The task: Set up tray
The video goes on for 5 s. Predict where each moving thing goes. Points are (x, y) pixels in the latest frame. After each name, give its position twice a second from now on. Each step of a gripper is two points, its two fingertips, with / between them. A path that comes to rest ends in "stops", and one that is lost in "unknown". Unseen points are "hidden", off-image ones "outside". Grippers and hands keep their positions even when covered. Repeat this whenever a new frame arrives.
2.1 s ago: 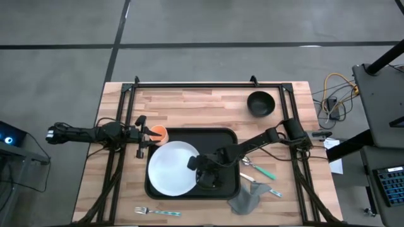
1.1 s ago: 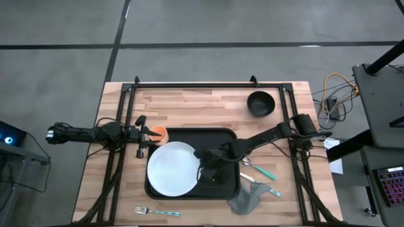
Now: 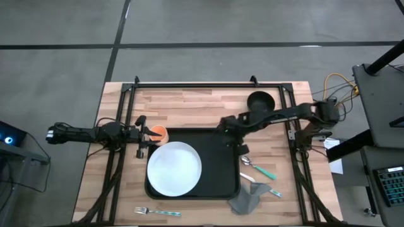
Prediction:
black bowl: (261, 104) (261, 104) (261, 104) (261, 104) (260, 104) (257, 104) (242, 113) (227, 123) (208, 136) (190, 150) (178, 161)
robot's right gripper: (230, 142)/(229, 139) (245, 125)/(245, 123) (252, 116)/(252, 114) (251, 115)/(253, 112) (254, 114)/(254, 114) (251, 115)/(251, 115) (239, 125)/(239, 125) (227, 139)/(227, 139) (208, 158)/(208, 158) (194, 168)/(194, 168) (189, 176)/(189, 176)

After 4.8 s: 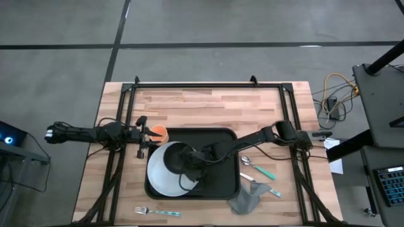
black bowl: (179, 158) (176, 165) (175, 168) (175, 167) stops
robot's right gripper: (189, 171)/(189, 171) (187, 178)/(187, 178) (186, 179)/(186, 179) (186, 179)/(186, 179) (186, 176)/(184, 174) (186, 175)/(183, 172) (185, 176)/(181, 171) (187, 175)/(182, 169) (192, 173)/(188, 168) (206, 170)/(203, 165) (229, 177)/(227, 172)

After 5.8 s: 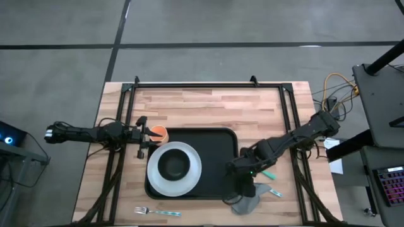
gray cloth napkin: (247, 199) (247, 199) (247, 199) (248, 199) (249, 201) (251, 206) (243, 196) (238, 191) (237, 183) (234, 176) (228, 171)
robot's right gripper: (242, 183)/(242, 177) (247, 200)/(247, 194) (249, 200)/(250, 192) (253, 200)/(253, 189) (255, 201)/(255, 197) (256, 207)/(256, 207) (244, 187)/(244, 187) (235, 191)/(235, 191) (239, 182)/(239, 182) (233, 169)/(233, 169) (229, 169)/(229, 169)

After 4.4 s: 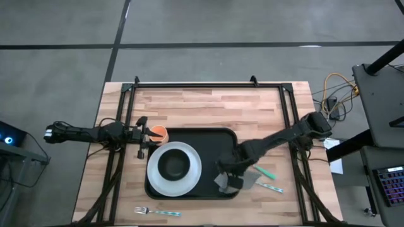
gray cloth napkin: (236, 178) (229, 171) (225, 171) (223, 173) (220, 177) (220, 175) (219, 173) (218, 171) stops
robot's right gripper: (235, 172)/(235, 172) (229, 169)/(229, 169) (221, 167)/(221, 167) (212, 167)/(212, 167) (217, 170)/(217, 170) (223, 170)/(223, 170) (228, 166)/(228, 166) (223, 167)/(223, 167) (222, 164)/(222, 164) (222, 166)/(225, 165) (222, 162)/(227, 162)

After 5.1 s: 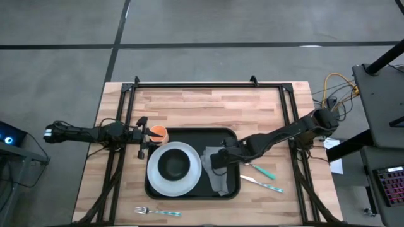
robot's right gripper: (219, 163)/(223, 163) (218, 175)/(221, 172) (234, 180)/(237, 176) (222, 166)/(224, 162) (224, 170)/(226, 165) (220, 165)/(223, 162) (214, 157)/(214, 154) (212, 157)/(213, 155) (215, 160)/(216, 157) (209, 161)/(210, 158) (211, 162)/(211, 160)

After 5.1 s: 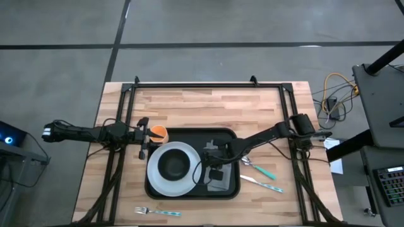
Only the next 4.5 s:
robot's right gripper: (210, 162)/(211, 160) (205, 162)/(206, 159) (199, 162)/(199, 159) (204, 180)/(203, 177) (217, 155)/(217, 152) (239, 150)/(238, 147) (249, 142)/(248, 140) (253, 140)/(252, 137) (256, 136)/(255, 133) (255, 136)/(255, 133)

